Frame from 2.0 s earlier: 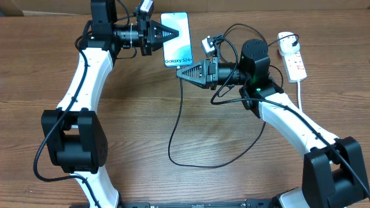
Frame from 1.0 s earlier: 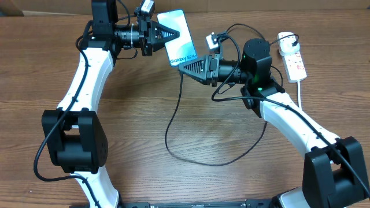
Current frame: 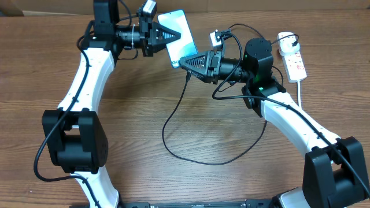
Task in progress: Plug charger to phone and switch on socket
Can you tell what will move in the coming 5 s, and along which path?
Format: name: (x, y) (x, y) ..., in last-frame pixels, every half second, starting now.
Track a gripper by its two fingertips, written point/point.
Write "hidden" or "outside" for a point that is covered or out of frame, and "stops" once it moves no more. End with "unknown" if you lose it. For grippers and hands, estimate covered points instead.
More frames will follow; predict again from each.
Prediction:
Galaxy smartphone with blue screen: (178, 39) (172, 36) (157, 29) (152, 41) (148, 47) (146, 50) stops
black charging cable plug: (189, 75) (189, 75) (195, 86) (200, 90) (194, 89) (193, 88) stops
robot's left gripper: (178, 37)/(178, 37) (173, 34)/(173, 34) (157, 29)/(157, 28) (153, 43)/(153, 43) (148, 48)/(148, 48) (147, 50)/(147, 50) stops
robot's right gripper: (182, 62)/(184, 65) (182, 62)/(184, 66) (186, 75)/(191, 80) (197, 85)/(205, 90) (205, 86)/(214, 92) (197, 88)/(207, 94) (191, 87)/(201, 94) (190, 91)/(197, 96) (191, 91)/(197, 96) (191, 92)/(195, 95) (191, 91)/(194, 93)

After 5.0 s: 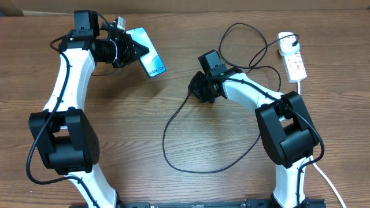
Galaxy smartphone with blue screen: (146, 52) (146, 52) (146, 52) (146, 52) (146, 52) (149, 49) (152, 47) (155, 46) (158, 46) (161, 49) (161, 49)
black charging cable plug: (191, 90) (191, 91) (190, 91) (190, 91) (188, 93) (178, 87) (175, 85) (174, 83) (174, 82) stops
robot's left gripper: (147, 51)/(147, 51) (147, 51)/(147, 51) (147, 51)/(147, 51) (147, 51)/(147, 51) (147, 51)/(147, 51) (151, 48)/(151, 48) (156, 45)/(156, 45) (157, 44)/(157, 44) (157, 44)/(157, 44) (161, 46)/(161, 46) (161, 47)/(161, 47)
robot's right gripper: (191, 91)/(194, 93) (191, 91)/(193, 93) (191, 92)/(192, 93) (191, 92)/(192, 93) (190, 94)/(190, 94) (177, 93)/(177, 93) (173, 98)/(173, 98) (171, 99)/(171, 99) (176, 89)/(176, 89) stops

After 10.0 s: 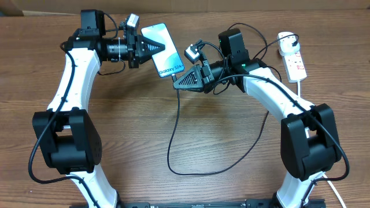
Galaxy smartphone with blue screen: (162, 50) (162, 50) (162, 50) (162, 51) (162, 51) (162, 51) (162, 51) (168, 53) (151, 48) (152, 49) (161, 55)
black charging cable plug: (175, 78) (175, 78) (174, 78) (174, 78) (174, 78) (174, 78) (174, 78) (179, 81) (165, 76) (165, 77) (172, 82)
robot's left gripper: (164, 48)/(164, 48) (164, 48)/(164, 48) (164, 50)/(164, 50) (164, 50)/(164, 50) (164, 50)/(164, 50) (164, 50)/(164, 50) (164, 50)/(164, 50) (171, 51)/(171, 51) (153, 47)/(153, 47) (154, 48)/(154, 48) (161, 53)/(161, 53)
robot's right gripper: (175, 87)/(175, 87) (175, 87)/(175, 87) (175, 86)/(175, 86) (175, 86)/(175, 86) (175, 85)/(175, 85) (175, 85)/(175, 85) (175, 85)/(175, 85) (174, 80)/(174, 85) (183, 71)/(184, 78) (213, 54)/(213, 67) (217, 66)/(222, 79)

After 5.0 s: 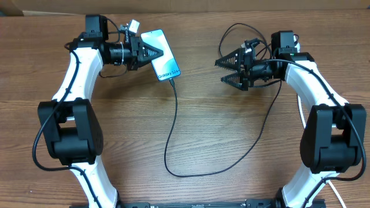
Galaxy smartphone with blue screen: (161, 55) (170, 58) (174, 61) (177, 65) (181, 68) (180, 68) (179, 69) (174, 71) (171, 72) (168, 71) (166, 70)
black charging cable plug: (172, 82) (180, 83) (184, 84) (187, 87) (190, 89) (189, 89) (188, 90) (183, 91) (179, 91) (176, 91) (174, 91)
robot's left gripper: (161, 53)/(161, 53) (171, 57)/(171, 57) (177, 60)/(177, 60) (179, 65)/(179, 65) (182, 66)/(182, 66) (181, 66)/(182, 65) (180, 68)/(183, 64) (172, 73)/(175, 68) (161, 73)/(167, 68) (154, 71)/(161, 66) (142, 74)/(148, 71)
robot's right gripper: (217, 66)/(222, 79) (217, 75)/(226, 88) (217, 76)/(226, 89) (216, 77)/(225, 90) stops

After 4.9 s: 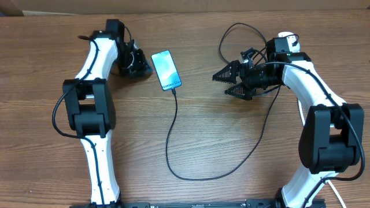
robot's left gripper: (145, 74)/(151, 71) (132, 47)/(139, 44) (114, 31)/(140, 21) (92, 44)/(126, 36) (89, 91)/(123, 82) (99, 113)/(129, 102) (101, 104)/(130, 93) stops
robot's right gripper: (215, 80)/(226, 92) (216, 83)/(228, 96) (224, 82)/(240, 92) (248, 79)/(270, 91) (255, 73)/(277, 86) (290, 59)/(311, 77) (310, 55)/(331, 75) (312, 41)/(334, 59) (317, 43)/(339, 61) (311, 46)/(332, 63) (305, 50)/(326, 67)

